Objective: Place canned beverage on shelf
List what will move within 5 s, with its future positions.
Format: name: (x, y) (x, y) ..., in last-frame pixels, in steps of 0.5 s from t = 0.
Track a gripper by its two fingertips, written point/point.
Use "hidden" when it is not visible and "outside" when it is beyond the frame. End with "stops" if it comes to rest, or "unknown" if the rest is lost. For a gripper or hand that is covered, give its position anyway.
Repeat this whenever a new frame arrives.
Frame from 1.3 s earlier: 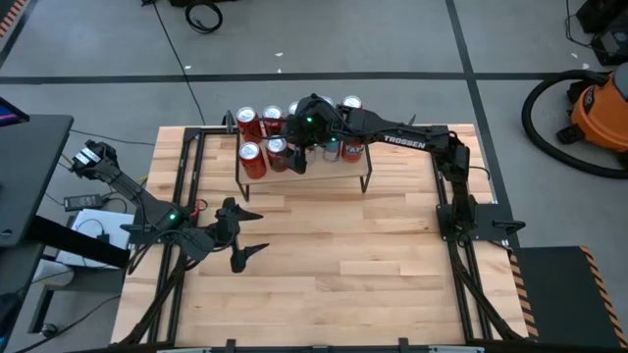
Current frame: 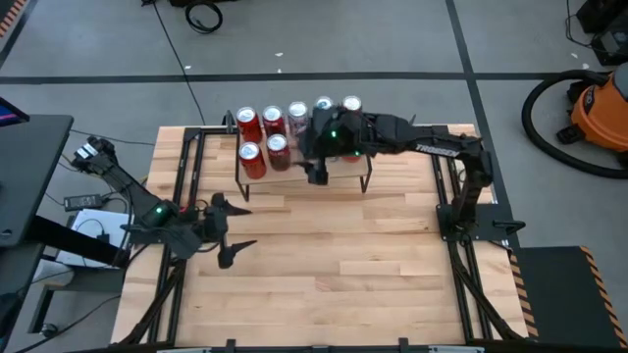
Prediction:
robot's left gripper: (253, 213)/(258, 241) (252, 210)/(258, 237) (257, 209)/(262, 237) (253, 206)/(258, 232) (251, 205)/(256, 230) (246, 201)/(250, 225) (244, 201)/(249, 225) (248, 219)/(245, 244) (248, 236)/(238, 261) stops
robot's right gripper: (292, 161)/(295, 136) (310, 183)/(312, 159) (336, 190)/(339, 166) (360, 193)/(363, 171) (373, 193)/(376, 172) (392, 192)/(394, 173) (402, 184)/(406, 166) (396, 187)/(400, 171) stops

